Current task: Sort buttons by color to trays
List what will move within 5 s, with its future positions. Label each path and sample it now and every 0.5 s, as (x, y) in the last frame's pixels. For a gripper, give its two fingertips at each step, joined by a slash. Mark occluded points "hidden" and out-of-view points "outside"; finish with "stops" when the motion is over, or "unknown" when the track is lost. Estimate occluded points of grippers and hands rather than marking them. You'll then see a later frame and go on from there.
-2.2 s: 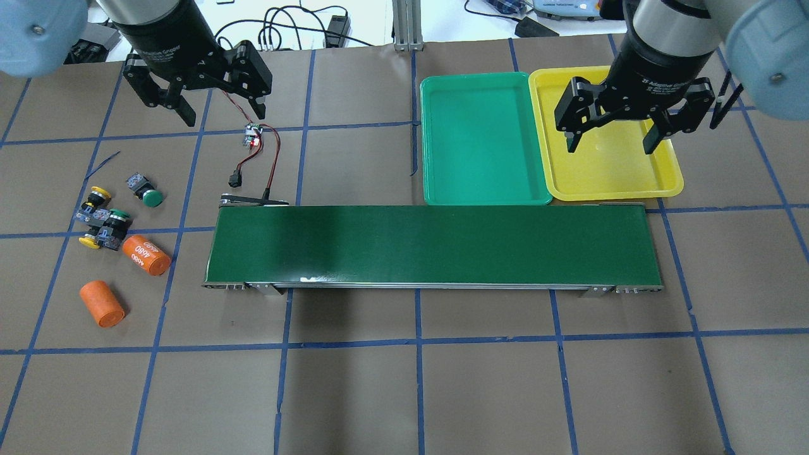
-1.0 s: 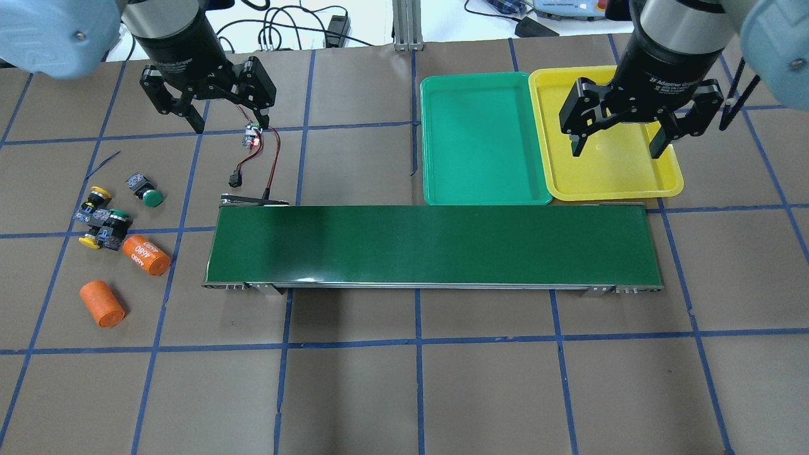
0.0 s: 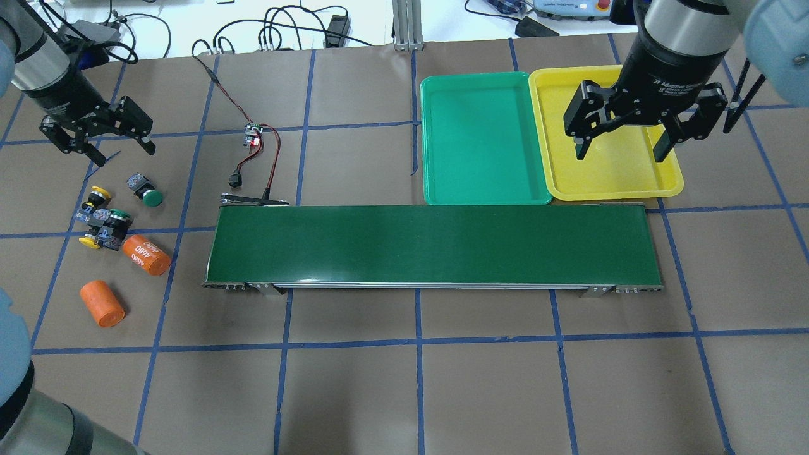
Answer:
orange cylinder with white print: (147, 255) (147, 255) (147, 255) (147, 255) (147, 255) (147, 255) (150, 248) (154, 239) (194, 238) (240, 238) (264, 238)
robot's left gripper: (106, 162)/(152, 152) (109, 182)/(153, 171) (122, 224)/(164, 212) (108, 247)/(153, 232) (112, 257)/(155, 237) (133, 262)/(165, 242) (140, 260)/(162, 246) (145, 248)/(168, 232) (196, 244)/(218, 225) (245, 249)/(263, 228) (256, 252)/(274, 231)
robot's right gripper: (581, 154)/(652, 157) (582, 154)/(653, 158) (584, 153)/(656, 156) (585, 152)/(657, 155) (586, 152)/(658, 155) (589, 158)/(662, 161) (589, 159)/(663, 163) (594, 159)/(667, 163) stops

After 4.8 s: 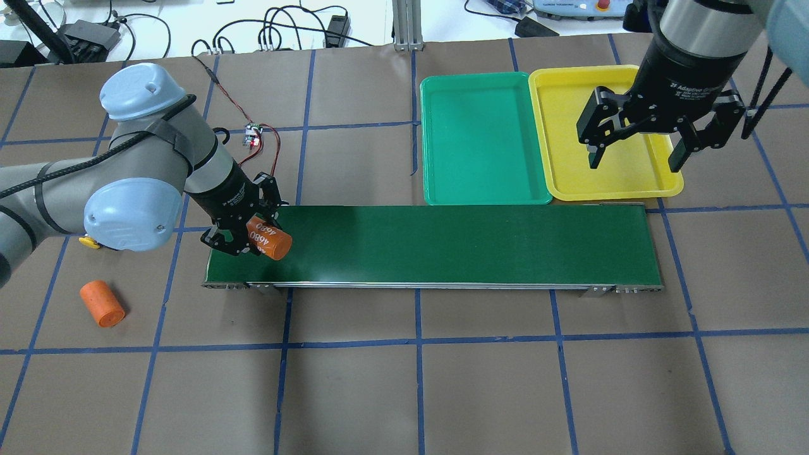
orange cylinder with white print: (268, 238) (258, 238) (243, 238) (251, 239) (260, 240) (271, 239) (283, 236) (296, 232) (304, 234) (313, 234) (321, 234)
plain orange cylinder: (102, 303) (102, 303) (102, 303) (102, 303) (102, 303) (102, 303) (102, 303) (102, 303) (102, 303) (96, 298) (113, 267)
robot's left gripper: (258, 252)/(276, 230) (248, 251)/(267, 231) (235, 251)/(254, 232) (218, 249)/(253, 214) (140, 243)/(182, 211) (77, 268)/(121, 238) (67, 295)/(109, 263) (72, 303)/(113, 272) (87, 314)/(125, 286) (96, 311)/(118, 295) (100, 278)/(121, 260)
robot's right gripper: (594, 163)/(668, 168) (594, 164)/(667, 168) (594, 164)/(667, 168) (593, 162)/(666, 166) (592, 161)/(664, 165) (585, 150)/(657, 155) (579, 161)/(647, 164) (562, 163)/(627, 164) (558, 170)/(620, 170) stops

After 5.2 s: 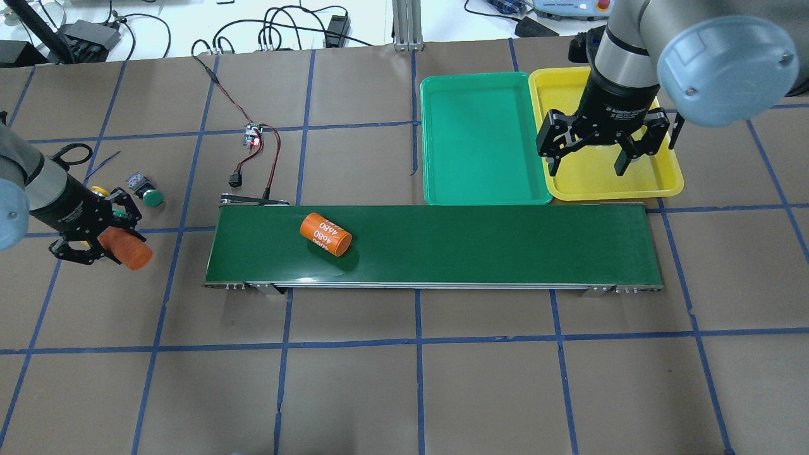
orange cylinder with white print: (325, 234) (334, 234) (343, 234) (352, 234) (362, 234) (370, 234) (379, 235) (388, 235) (396, 235) (405, 235) (413, 235)
plain orange cylinder: (125, 248) (195, 237) (253, 230) (265, 234) (276, 239) (284, 238) (293, 238) (302, 238) (311, 238) (319, 238) (327, 238)
robot's left gripper: (121, 260)/(142, 241) (204, 246)/(219, 224) (251, 247)/(262, 224) (256, 251)/(268, 224) (229, 237)/(253, 194) (137, 189)/(174, 155) (98, 171)/(139, 149) (103, 185)/(142, 164) (115, 196)/(153, 175) (124, 198)/(157, 179) (135, 197)/(157, 183)
robot's right gripper: (554, 172)/(615, 172) (552, 186)/(607, 176) (551, 221)/(592, 195) (561, 237)/(589, 203) (568, 243)/(589, 206) (578, 247)/(589, 207) (594, 247)/(595, 205) (594, 248)/(590, 204) (593, 245)/(592, 201) stops

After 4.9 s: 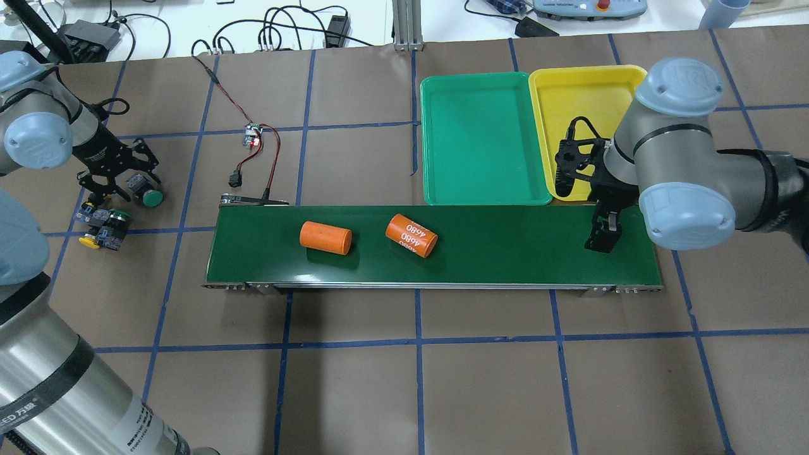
orange cylinder with white print: (412, 235) (422, 235) (431, 235) (440, 235) (450, 235) (461, 235) (470, 235) (479, 235) (490, 236) (499, 238) (507, 240)
plain orange cylinder: (326, 238) (336, 238) (345, 238) (354, 238) (364, 238) (375, 238) (384, 238) (393, 238) (404, 238) (414, 239) (423, 239)
green push button: (145, 191) (143, 188) (142, 184) (166, 194) (227, 221) (255, 225) (263, 229) (271, 229) (281, 229) (290, 229) (299, 229)
robot's left gripper: (133, 197)/(157, 182) (138, 195)/(153, 185) (135, 189)/(151, 178) (166, 212)/(182, 198) (218, 236)/(231, 220) (246, 235)/(257, 219) (221, 239)/(246, 209) (102, 221)/(146, 193) (38, 197)/(84, 184) (39, 211)/(79, 203) (60, 223)/(93, 212)
robot's right gripper: (589, 245)/(593, 202) (586, 247)/(590, 204) (585, 248)/(589, 205) (584, 250)/(588, 207) (575, 253)/(577, 210) (576, 255)/(572, 211) (576, 260)/(572, 216) (575, 262)/(571, 218) (568, 264)/(568, 221) (555, 264)/(562, 223) (535, 267)/(549, 228)

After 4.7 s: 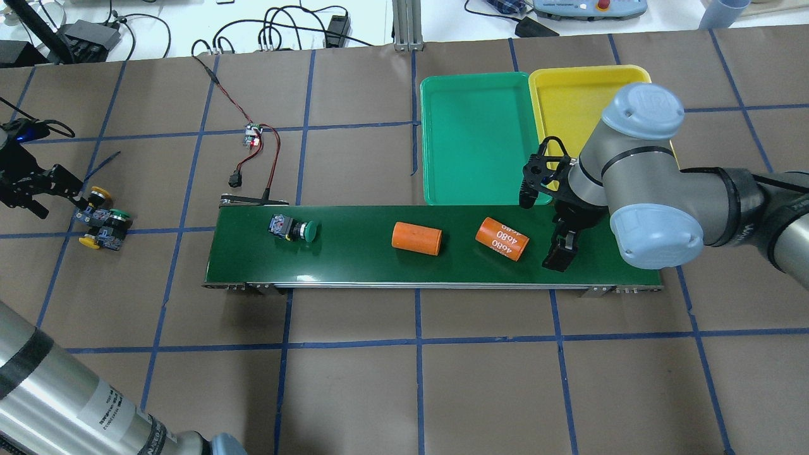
orange cylinder with white print: (502, 239) (510, 241) (520, 241) (528, 240) (537, 240) (548, 241) (556, 241) (566, 243) (577, 243) (587, 243) (592, 243)
plain orange cylinder: (417, 239) (426, 239) (436, 239) (444, 239) (453, 239) (464, 239) (474, 239) (483, 239) (492, 239) (501, 239) (510, 239)
green push button: (293, 229) (302, 229) (313, 230) (320, 230) (329, 230) (339, 230) (348, 230) (356, 230) (365, 230) (374, 230) (383, 230)
yellow push button: (94, 203) (94, 203) (94, 203) (92, 204) (90, 203) (86, 188) (100, 175) (149, 177) (207, 186) (242, 209) (251, 228)
yellow push button: (96, 230) (96, 230) (96, 230) (96, 231) (98, 230) (107, 213) (114, 201) (114, 201) (114, 201) (114, 201) hidden
robot's left gripper: (46, 215)/(83, 207) (67, 224)/(97, 213) (75, 215)/(101, 207) (85, 217)/(102, 211) (87, 217)/(98, 212) (75, 204)/(87, 198) (94, 190)/(109, 181) (145, 186)/(164, 176) (204, 197)/(225, 189) (242, 223)/(263, 219) (241, 241)/(263, 238)
robot's right gripper: (548, 264)/(558, 224) (532, 269)/(546, 230) (529, 268)/(543, 230) (530, 267)/(545, 229) (541, 270)/(547, 228) (557, 270)/(557, 227) (562, 267)/(558, 224) (561, 260)/(557, 215) (550, 257)/(546, 211) (542, 255)/(538, 209) (542, 255)/(537, 210)

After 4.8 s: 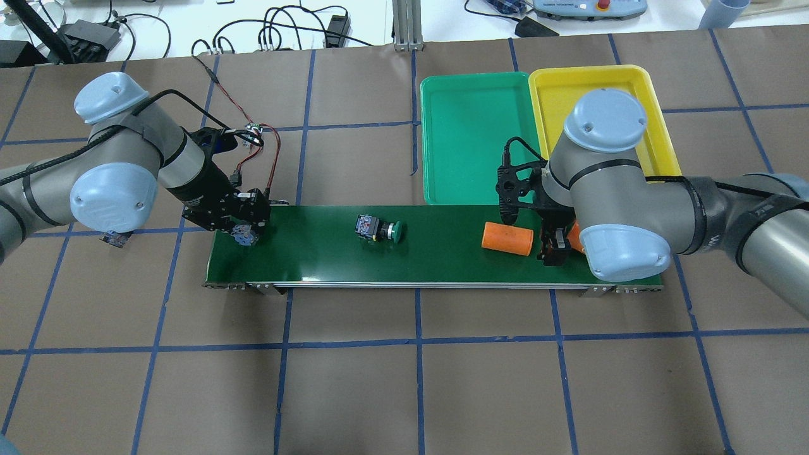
orange cylinder with white print: (592, 243) hidden hidden hidden hidden hidden (652, 248) (673, 253) (699, 272) (725, 294) (741, 307)
plain orange cylinder: (507, 239) (516, 239) (525, 239) (534, 239) (542, 239) (550, 239) (561, 240) (569, 239) hidden hidden hidden
green push button: (379, 230) (388, 230) (397, 230) (405, 230) (413, 230) (421, 230) (431, 230) (439, 230) (446, 230) (453, 230) (462, 230)
yellow push button: (248, 226) (256, 231) (264, 236) (272, 239) (281, 239) (289, 239) (298, 239) (306, 239) (313, 239) (320, 239) (328, 239)
yellow push button: hidden hidden (114, 201) (114, 201) (114, 201) (114, 201) (113, 201) (106, 194) (121, 190) (140, 186) (184, 193)
robot's left gripper: (244, 236)/(265, 232) (236, 244)/(265, 239) (185, 205)/(229, 196) (124, 178)/(162, 175) (99, 167)/(132, 171) (88, 186)/(121, 190) (97, 197)/(127, 200) (105, 195)/(121, 195) (93, 183)/(112, 178) (125, 187)/(145, 176) (196, 205)/(212, 189)
robot's right gripper: (542, 255)/(538, 210) (541, 256)/(537, 211) (541, 257)/(537, 212) (542, 257)/(538, 212) (542, 258)/(538, 213) (542, 258)/(538, 213) (540, 255)/(535, 211) (523, 247)/(519, 203) (518, 245)/(514, 201) stops

